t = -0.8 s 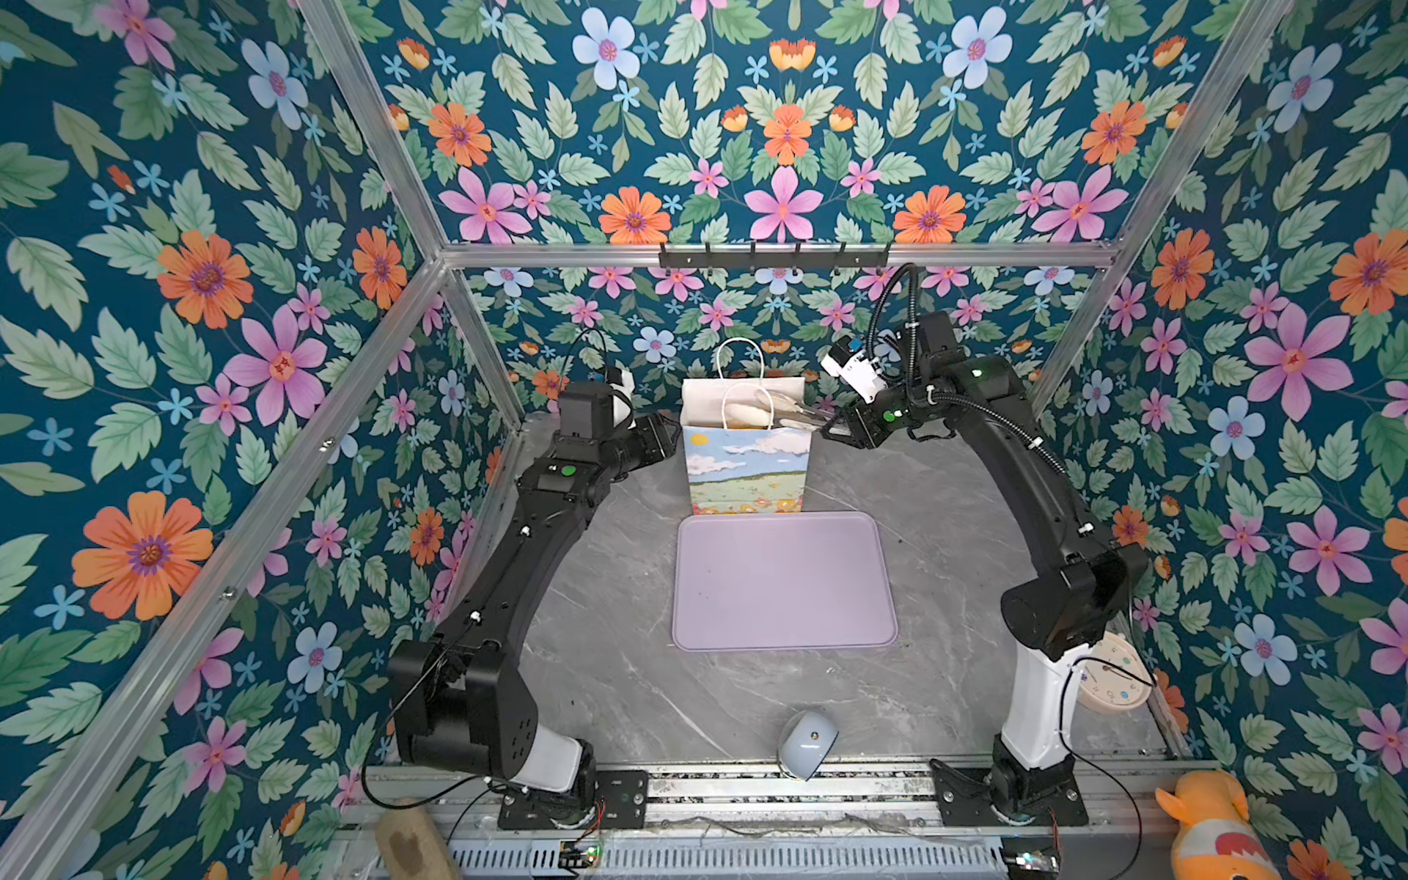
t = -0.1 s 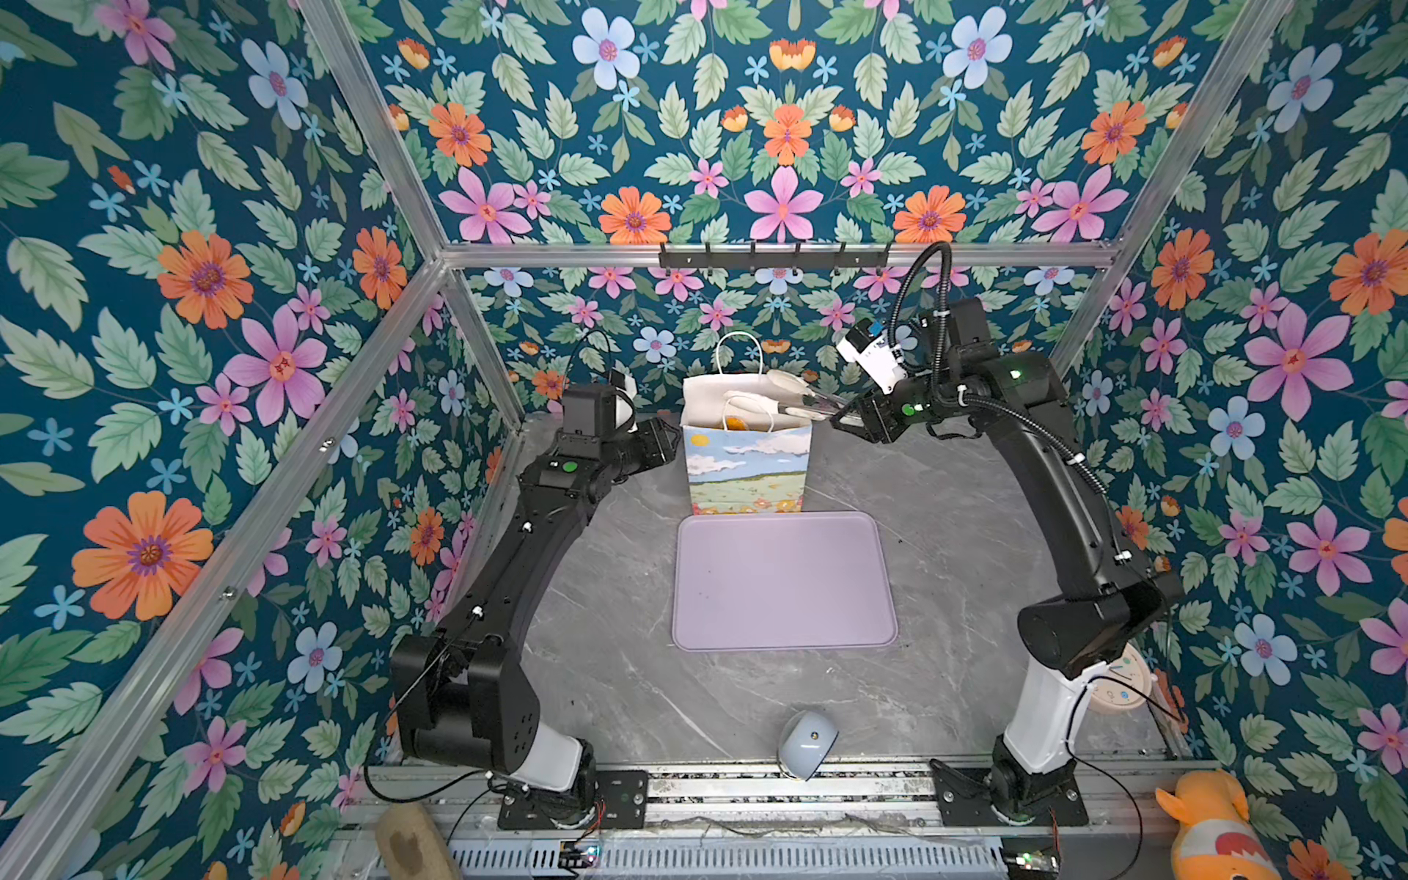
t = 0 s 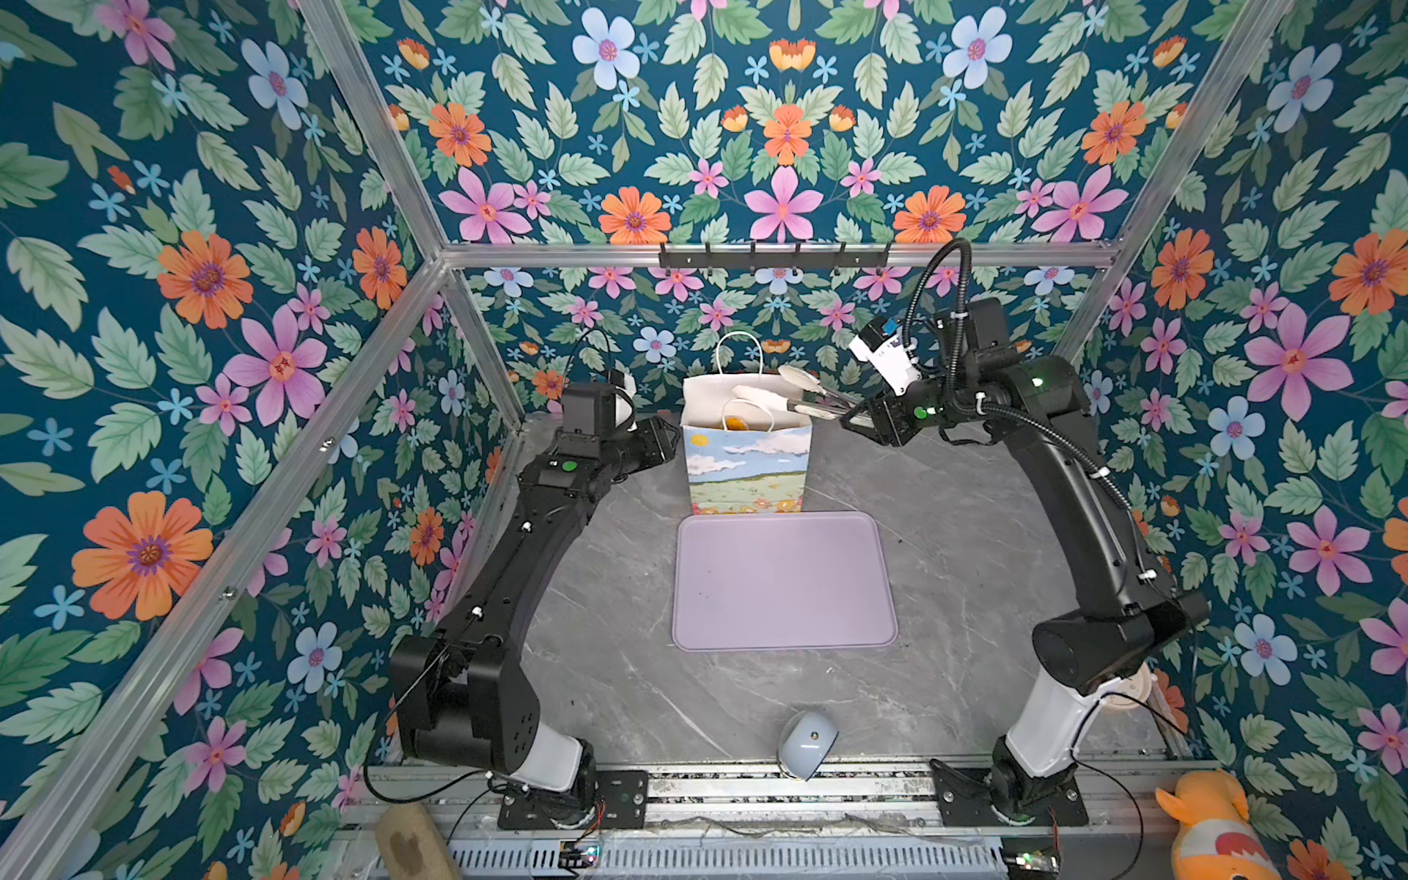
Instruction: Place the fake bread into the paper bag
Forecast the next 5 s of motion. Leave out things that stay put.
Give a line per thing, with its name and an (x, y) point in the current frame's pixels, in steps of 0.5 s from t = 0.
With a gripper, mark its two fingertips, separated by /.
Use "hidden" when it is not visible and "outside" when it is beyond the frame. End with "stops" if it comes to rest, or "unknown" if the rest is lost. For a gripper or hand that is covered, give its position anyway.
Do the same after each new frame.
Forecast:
metal tongs with cream tips: (803, 400) (860, 420) (900, 473) (913, 506) (916, 522) (914, 531) stops
left gripper: (680, 425)/(682, 433) (675, 422)/(678, 440) (671, 429)/(675, 447) (669, 432)/(674, 450) (669, 435)/(673, 453) (669, 438)/(673, 456) (668, 440)/(673, 458) (664, 439)/(669, 457) (647, 438)/(656, 458) (602, 468)/(627, 475) (557, 497)/(598, 493)
right gripper: (840, 422)/(854, 407) (891, 455)/(909, 444) (917, 513)/(935, 504) (921, 537)/(938, 532) (919, 552)/(938, 548) (916, 561)/(936, 558) (911, 568)/(937, 565) (907, 562)/(942, 559) (915, 524)/(955, 521) (926, 531)/(970, 533) (936, 538)/(985, 546)

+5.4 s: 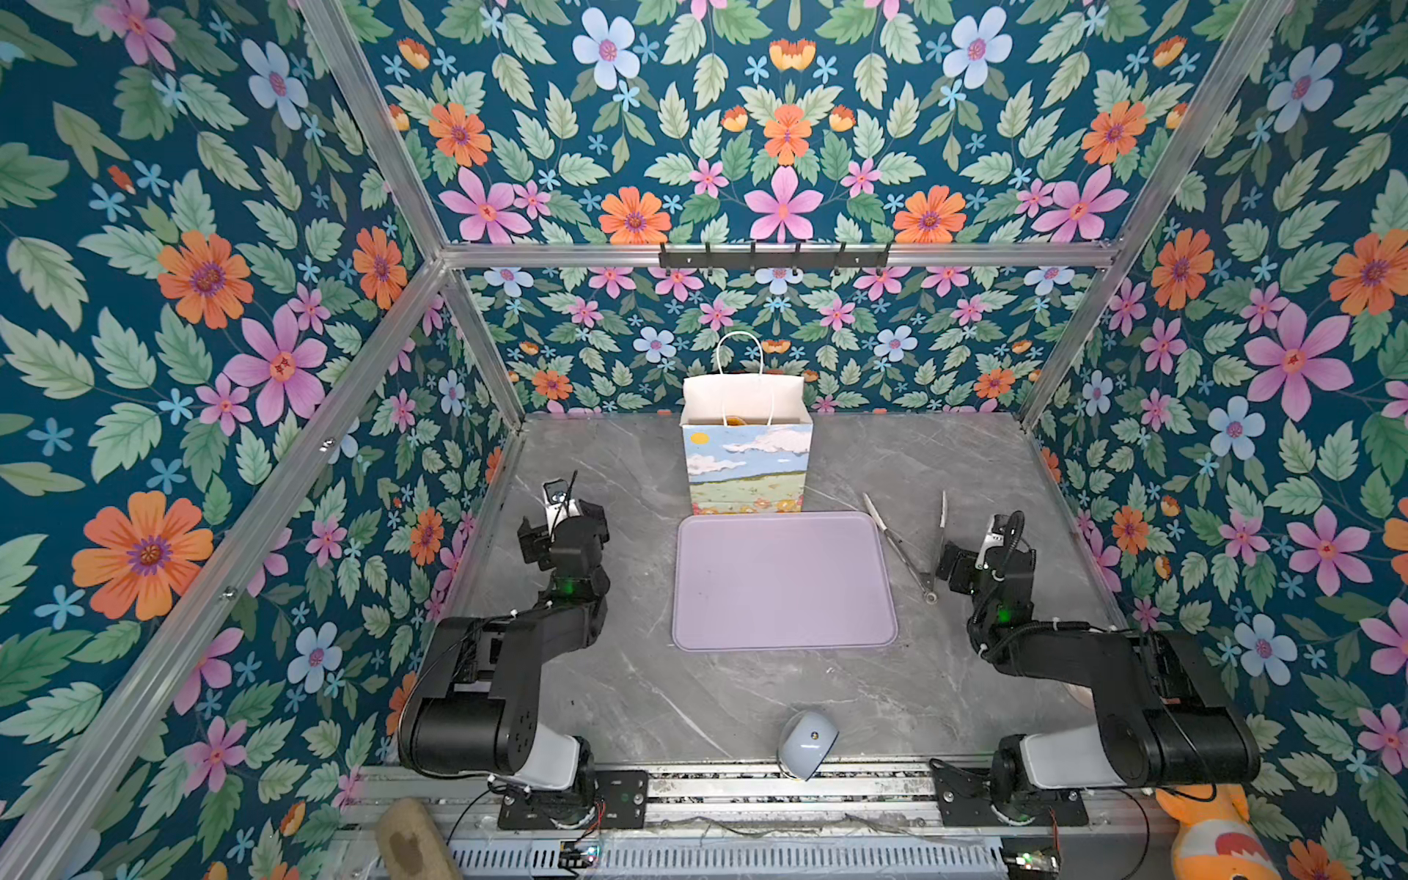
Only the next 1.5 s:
left gripper: (524, 519)/(576, 506) (543, 510)/(605, 506) (539, 543)/(601, 535) (552, 530)/(614, 524)

